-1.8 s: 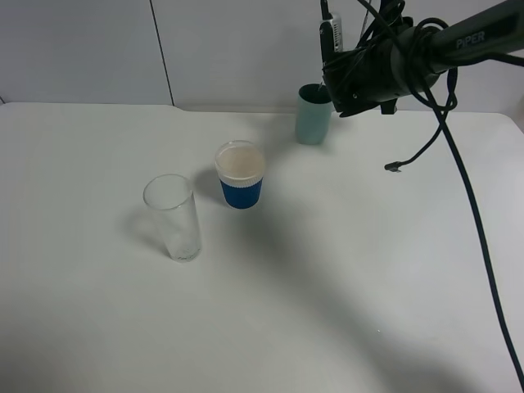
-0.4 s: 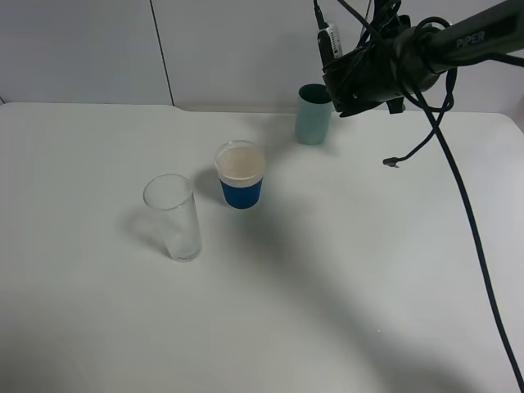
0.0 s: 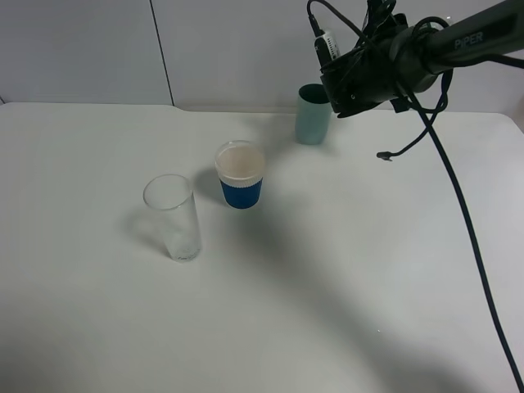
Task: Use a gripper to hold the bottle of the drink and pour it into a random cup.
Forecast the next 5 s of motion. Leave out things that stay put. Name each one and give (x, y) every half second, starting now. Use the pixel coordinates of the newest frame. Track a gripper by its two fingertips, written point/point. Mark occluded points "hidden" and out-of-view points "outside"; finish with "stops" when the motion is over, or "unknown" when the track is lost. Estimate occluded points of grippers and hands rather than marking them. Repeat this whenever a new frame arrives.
clear plastic bottle with green label: hidden hidden hidden hidden hidden (452, 10) (479, 9) (474, 25) (438, 43) (426, 62) (432, 77)
black robot gripper: (373, 87)/(367, 51) (373, 87)/(367, 51) (373, 87)/(367, 51) (382, 71)/(382, 34) (390, 56)/(398, 18) (426, 24)/(464, 2) (449, 16)/(502, 5) (441, 27)/(500, 22) (413, 39)/(465, 36) (399, 71)/(449, 69) (404, 90)/(452, 91)

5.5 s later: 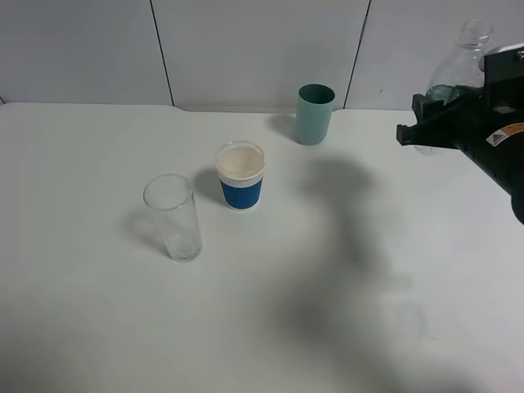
clear plastic bottle with green label: (452, 89) (434, 139) (422, 162) (418, 163) (419, 164) (420, 165) (418, 166) stops
black robot gripper: (423, 101)/(470, 103) (409, 144)/(451, 149) (400, 165)/(439, 171) (398, 166)/(436, 172) (391, 166)/(444, 172) (388, 156)/(459, 164) (420, 107)/(487, 126) (452, 59)/(516, 88) (482, 17)/(522, 44) outside outside

